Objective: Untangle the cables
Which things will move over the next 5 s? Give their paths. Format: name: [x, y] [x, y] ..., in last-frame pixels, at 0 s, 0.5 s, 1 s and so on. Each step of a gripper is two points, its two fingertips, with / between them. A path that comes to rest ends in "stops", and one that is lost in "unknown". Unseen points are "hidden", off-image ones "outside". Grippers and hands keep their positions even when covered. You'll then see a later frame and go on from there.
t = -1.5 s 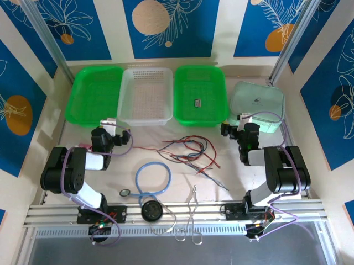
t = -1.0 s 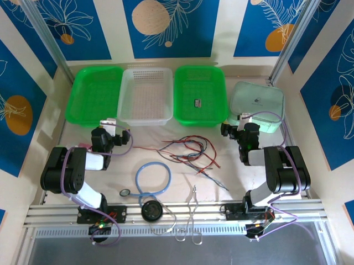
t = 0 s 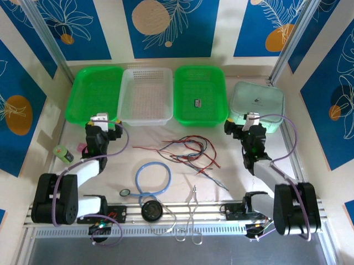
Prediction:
red cable: [198, 151] [198, 151] [198, 151] [198, 151] [198, 151] [196, 144] [196, 138] [195, 136] stops
red cable: [195, 150] [195, 150] [195, 150] [195, 150] [195, 150] [195, 147] [197, 143] [198, 141] stops
blue cable: [188, 161] [188, 161] [188, 161] [188, 161] [188, 161] [186, 163] [184, 166] stops
robot's left gripper: [96, 122]/[116, 121] [107, 127]/[127, 126] [129, 144]/[149, 148] [131, 146]/[150, 150] [131, 147]/[151, 150] [130, 145]/[150, 149] [141, 131]/[160, 137] [157, 134]/[169, 141] [167, 138]/[176, 144] [178, 145]/[179, 145] [178, 144]/[179, 145]
robot's right gripper: [231, 120]/[250, 121] [218, 135]/[237, 139] [204, 160]/[218, 161] [202, 162]/[214, 164] [205, 163]/[213, 166] [208, 159]/[208, 159] [209, 134]/[209, 134] [189, 131]/[189, 131] [180, 130]/[180, 130] stops

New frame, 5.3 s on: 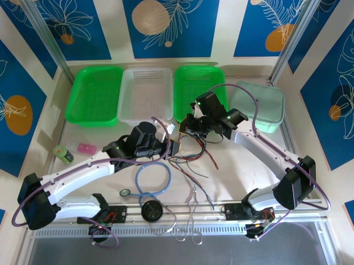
red cable: [193, 136] [193, 136] [193, 136] [194, 136] [194, 135] [194, 134] [194, 133] [194, 123] [187, 118] [172, 121] [158, 124]
red cable: [196, 140] [196, 140] [196, 140] [196, 139] [196, 138] [196, 138] [195, 136] [190, 123] [179, 115] [164, 115] [148, 115]
blue cable: [184, 167] [184, 167] [184, 167] [184, 167] [184, 167] [184, 167] [184, 167] [187, 168] [190, 168] stops
robot's left gripper: [176, 143]/[180, 145] [177, 144]/[178, 144] [178, 137]/[178, 137] [180, 136]/[180, 136] [183, 132]/[183, 132] [183, 131]/[183, 131] [182, 130]/[182, 130] [170, 105]/[170, 105] [161, 101]/[161, 101] [141, 118]/[141, 118] [121, 99]/[121, 99]
robot's right gripper: [180, 130]/[180, 130] [178, 129]/[185, 132] [184, 129]/[191, 134] [186, 135]/[189, 138] [185, 134]/[187, 137] [185, 132]/[186, 134] [188, 131]/[188, 131] [201, 110]/[201, 110] [214, 100]/[214, 100] [222, 115]/[222, 115] [233, 104]/[233, 105]

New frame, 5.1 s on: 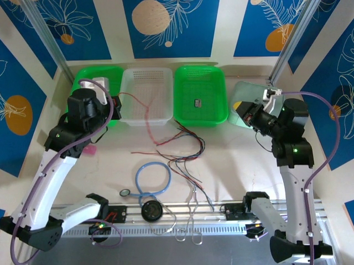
red cable: [155, 125] [151, 126] [153, 126] [156, 127] [157, 128] [158, 124] [159, 123] [161, 123] [162, 123] [173, 116] [188, 108]
red cable: [145, 115] [145, 120] [151, 120] [155, 121] [155, 120] [156, 118] [157, 118] [157, 119] [157, 120] [154, 114] [152, 108]
robot's left gripper: [117, 98]/[117, 98] [123, 103]/[123, 103] [139, 102]/[139, 102] [141, 104]/[141, 104] [134, 107]/[145, 105] [124, 120]/[137, 117] [138, 112]/[147, 107] [144, 104]/[152, 98] [150, 98]/[153, 95] [150, 97]/[150, 97] [133, 87]/[133, 87]
robot's right gripper: [236, 104]/[236, 105] [233, 107]/[234, 108] [178, 126]/[186, 120] [146, 108]/[153, 100] [144, 105]/[145, 105] [149, 105]/[149, 105] [150, 104]/[150, 104] [153, 107]/[153, 107] [152, 107]/[152, 107] [155, 105]/[155, 105] [198, 89]/[198, 89]

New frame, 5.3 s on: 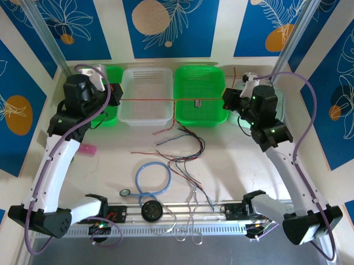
red cable: [196, 103] [228, 97] [235, 107] [246, 114] [255, 121] [264, 124] [242, 101] [225, 67] [206, 87] [195, 109] [194, 109]
red cable: [150, 104] [136, 98] [124, 108] [112, 115] [97, 122] [86, 123] [113, 116] [115, 115] [116, 116] [122, 109] [134, 89]
robot's left gripper: [119, 86]/[120, 86] [88, 84]/[88, 84] [58, 93]/[58, 93] [40, 108]/[40, 107] [24, 124]/[24, 123] [44, 121]/[44, 120] [75, 97]/[76, 97] [79, 95]/[79, 94] [82, 97]/[83, 97] [84, 98]/[84, 98] [86, 73]/[86, 73]
robot's right gripper: [227, 89]/[227, 89] [261, 90]/[262, 90] [282, 93]/[282, 94] [298, 107]/[298, 107] [304, 114]/[304, 114] [297, 112]/[297, 112] [261, 77]/[262, 77] [244, 24]/[244, 24] [206, 78]/[206, 78] [195, 107]/[202, 106] [195, 85]/[214, 86]

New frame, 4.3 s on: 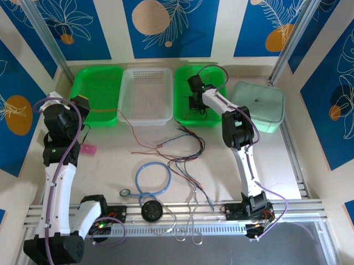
red cable: [117, 117] [129, 97] [142, 77] [166, 69] [192, 91] [202, 102] [200, 105] [199, 104] stops
robot's left gripper: [83, 98]/[83, 97] [80, 87]/[80, 86] [111, 51]/[111, 50] [140, 11]/[140, 11] [190, 57]/[190, 57] [198, 93]/[199, 93] [191, 105]/[203, 105] [187, 88]/[206, 89] [180, 83]/[199, 88] [165, 106]/[183, 108] [160, 127]/[175, 127]
robot's right gripper: [199, 106]/[200, 106] [193, 95]/[209, 95] [201, 87]/[221, 90] [226, 91]/[245, 98] [228, 98]/[247, 105] [231, 102]/[250, 109] [232, 103]/[250, 110] [232, 107]/[251, 114] [226, 121]/[242, 128] [209, 146]/[215, 149] [204, 147]/[207, 148]

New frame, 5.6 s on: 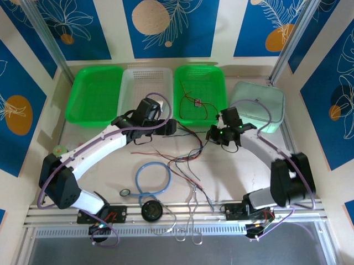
black cable: [196, 149] [208, 140] [209, 141] [209, 141] [210, 150] [212, 153] stops
blue cable: [194, 143] [208, 136] [210, 137] [210, 137] [212, 145] [214, 147] stops
blue cable: [191, 168] [191, 168] [191, 168] [191, 168] [191, 168] [191, 168] [191, 168] [193, 165] [195, 155] [196, 133] [194, 125]
robot's left gripper: [158, 126]/[173, 126] [159, 126]/[174, 127] [161, 129]/[175, 129] [163, 130]/[176, 130] [162, 131]/[177, 131] [151, 134]/[166, 134] [136, 136]/[151, 134] [134, 137]/[148, 135] [133, 137]/[148, 135] [142, 132]/[154, 131] [173, 131]/[181, 133]
robot's right gripper: [208, 138]/[208, 138] [225, 129]/[225, 129] [226, 134]/[226, 134] [224, 132]/[224, 132] [223, 137]/[232, 140] [195, 153]/[202, 151] [180, 168]/[188, 165] [183, 165]/[183, 165] [193, 144]/[193, 144] [195, 117]/[195, 117] [197, 105]/[197, 105]

